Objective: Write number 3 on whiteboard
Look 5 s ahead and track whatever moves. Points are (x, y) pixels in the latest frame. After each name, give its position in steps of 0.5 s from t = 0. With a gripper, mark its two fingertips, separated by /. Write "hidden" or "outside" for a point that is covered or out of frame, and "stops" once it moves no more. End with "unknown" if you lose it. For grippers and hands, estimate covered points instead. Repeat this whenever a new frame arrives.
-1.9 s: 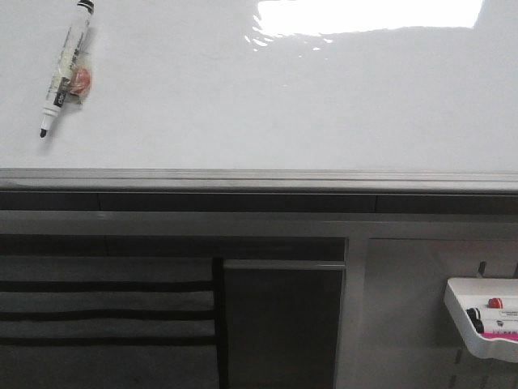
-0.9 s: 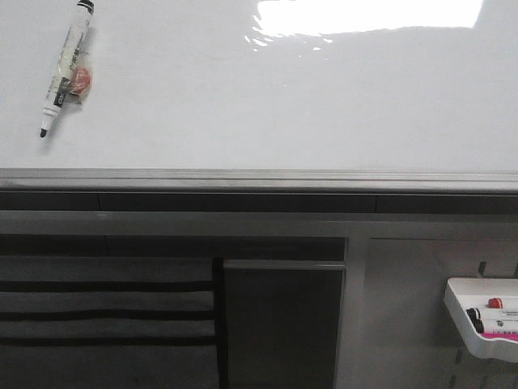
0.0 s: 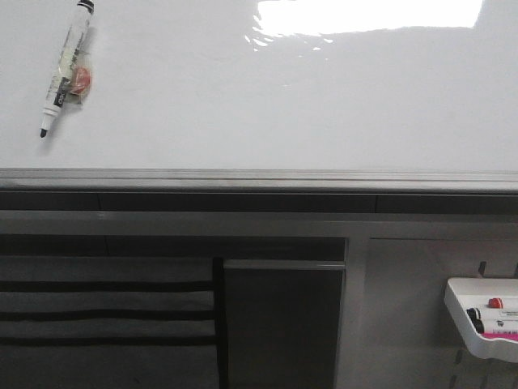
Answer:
white marker with taped red magnet: (68, 67) (68, 67) (68, 67) (68, 67) (68, 67) (68, 67) (68, 67) (80, 66) (135, 84) (188, 91) (217, 90)
left gripper: outside outside outside outside outside (32, 95)/(8, 60) (88, 116)/(62, 71) (83, 100)/(62, 78) (107, 127)/(97, 94) (136, 146)/(135, 103) (157, 148)/(158, 99)
right gripper: outside outside outside outside outside outside outside outside outside (423, 93)/(452, 95) (252, 79)/(274, 69)

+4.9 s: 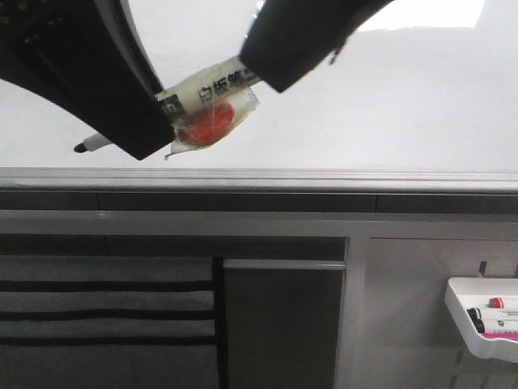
white marker with taped red magnet: (217, 90) (217, 90) (223, 71) (230, 51) (232, 42) (277, 45) (346, 48) (409, 49) (345, 42) (339, 51) (320, 78)
left gripper: (157, 148)/(158, 99) (157, 148)/(158, 99) (164, 129)/(165, 78) (172, 110)/(172, 57) (176, 100)/(176, 48) (151, 68)/(155, 24) (91, 48)/(91, 10) (19, 49)/(10, 12) (21, 47)/(11, 12) stops
right gripper: (260, 75)/(283, 69) (220, 93)/(239, 69) (225, 70)/(244, 50) (230, 47)/(249, 32) (234, 36)/(253, 23) (281, 42)/(296, 26) (346, 45)/(360, 33) (404, 44)/(421, 41) (343, 32)/(358, 34) (336, 39)/(353, 41) (320, 69)/(335, 68)

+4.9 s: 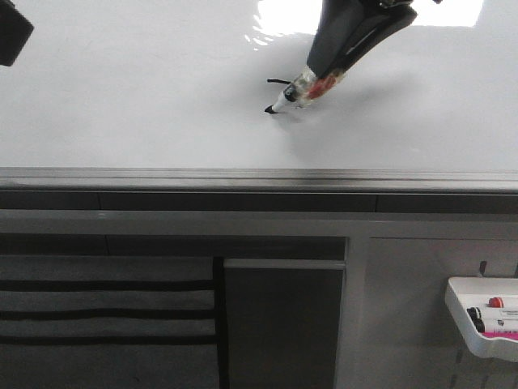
white marker with taped red magnet: (316, 79) (337, 73) (358, 67) (362, 56) (298, 21) (280, 12) (273, 10) (274, 11) (277, 15) (222, 12) (152, 12)
left gripper: (22, 46)/(11, 11) (25, 41)/(14, 7) (28, 35)/(16, 3) (53, 34)/(43, 0) (162, 51)/(168, 1) (201, 63)/(205, 14) (223, 75)/(220, 28) (223, 74)/(220, 28) (224, 75)/(220, 29) (181, 66)/(177, 26) (127, 59)/(122, 24)
right gripper: (314, 70)/(332, 70) (341, 65)/(349, 56) (369, 61)/(367, 41) (379, 51)/(370, 25) (319, 18)/(317, 4) (304, 7)/(302, 0) (299, 2)/(298, 0) (301, 5)/(299, 0) (303, 10)/(308, 0) outside outside

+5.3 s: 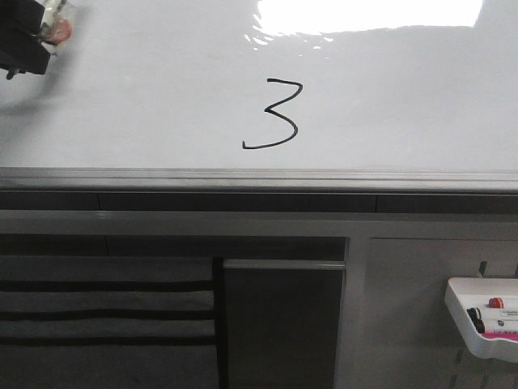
white marker with taped red magnet: (47, 21) (43, 34) (40, 47) (38, 53) stops

